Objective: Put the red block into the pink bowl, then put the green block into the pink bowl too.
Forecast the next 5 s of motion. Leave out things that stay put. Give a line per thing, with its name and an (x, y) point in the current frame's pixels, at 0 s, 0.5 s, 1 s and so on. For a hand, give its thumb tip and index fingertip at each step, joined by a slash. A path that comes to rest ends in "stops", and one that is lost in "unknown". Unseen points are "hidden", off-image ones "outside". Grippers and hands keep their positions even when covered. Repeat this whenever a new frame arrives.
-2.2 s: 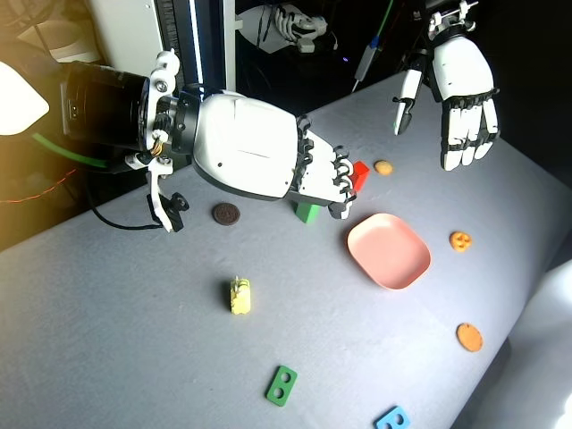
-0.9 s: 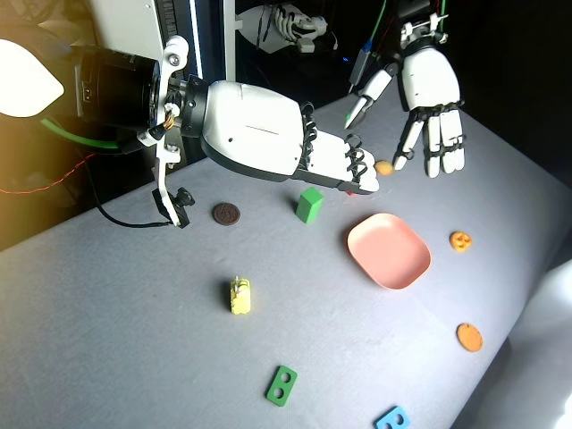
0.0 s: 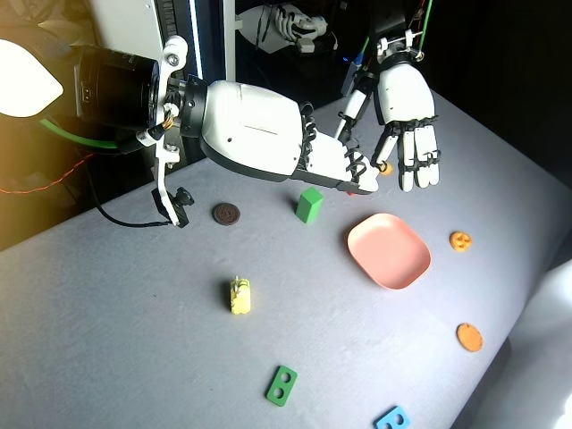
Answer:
right robot hand: (337, 149)/(374, 173) (339, 152)/(374, 177) (342, 153)/(374, 181) (345, 155)/(373, 181) (346, 156)/(372, 182) (347, 158)/(371, 182) (347, 159)/(371, 183) (348, 160)/(370, 183) (349, 162)/(368, 183) (350, 162)/(368, 183) (355, 162)/(372, 184)

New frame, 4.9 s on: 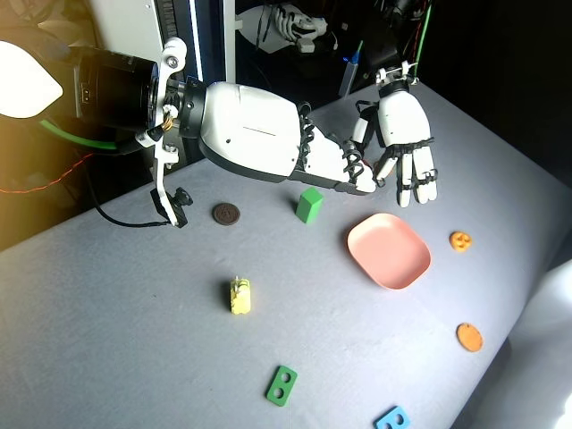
red block: (359, 174) (368, 175) (393, 190) (408, 207) (413, 218) (408, 222) (407, 223) (398, 249) stops
left robot hand: (307, 156)/(360, 173) (307, 156)/(359, 173) (307, 156)/(359, 174) (307, 156)/(359, 174) (307, 156)/(359, 174) (307, 156)/(359, 174) (304, 159)/(356, 177) (304, 163)/(356, 181) (305, 200)/(358, 233) (322, 197)/(376, 223) (337, 191)/(396, 211)
right robot hand: (353, 162)/(370, 183) (363, 164)/(378, 186) (385, 177)/(404, 201) (400, 193)/(418, 217) (405, 206)/(422, 229) (400, 210)/(418, 233) (399, 211)/(416, 235) (390, 213)/(434, 256) (392, 181)/(437, 226) (379, 142)/(429, 195) (373, 124)/(427, 180)

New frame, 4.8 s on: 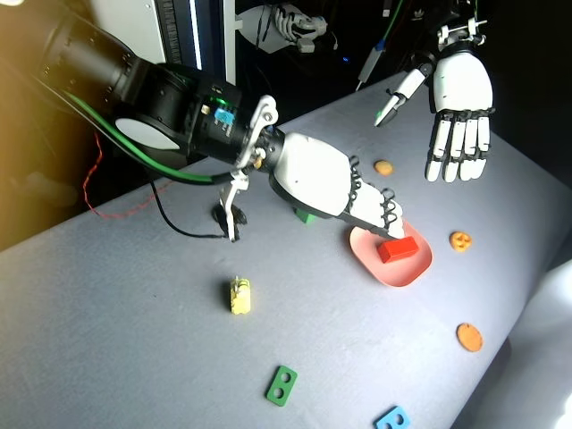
left robot hand: (334, 192)/(392, 214) (341, 188)/(401, 207) (337, 187)/(399, 201) (324, 191)/(385, 203) (319, 196)/(376, 213) (314, 202)/(367, 222) (310, 202)/(353, 221) (306, 202)/(335, 218) (306, 202)/(327, 215) (305, 202)/(324, 214) (305, 202)/(323, 214)
right robot hand: (375, 125)/(431, 181) (370, 123)/(420, 178) stops

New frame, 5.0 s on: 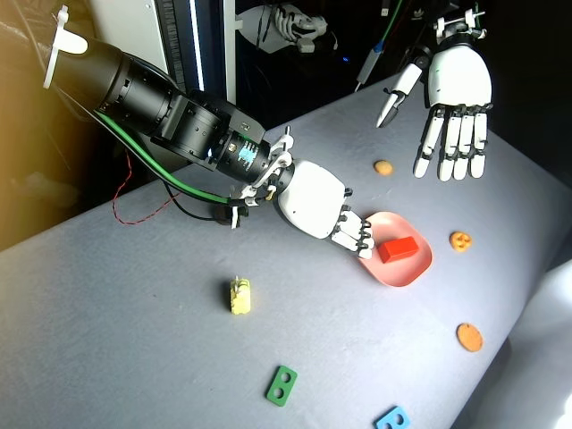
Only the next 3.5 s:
left robot hand: (305, 202)/(323, 214) (311, 200)/(331, 212) (362, 204)/(385, 216) (393, 210)/(419, 223) (395, 212)/(421, 223) (396, 216)/(422, 228) (395, 219)/(434, 234) (394, 222)/(448, 241)

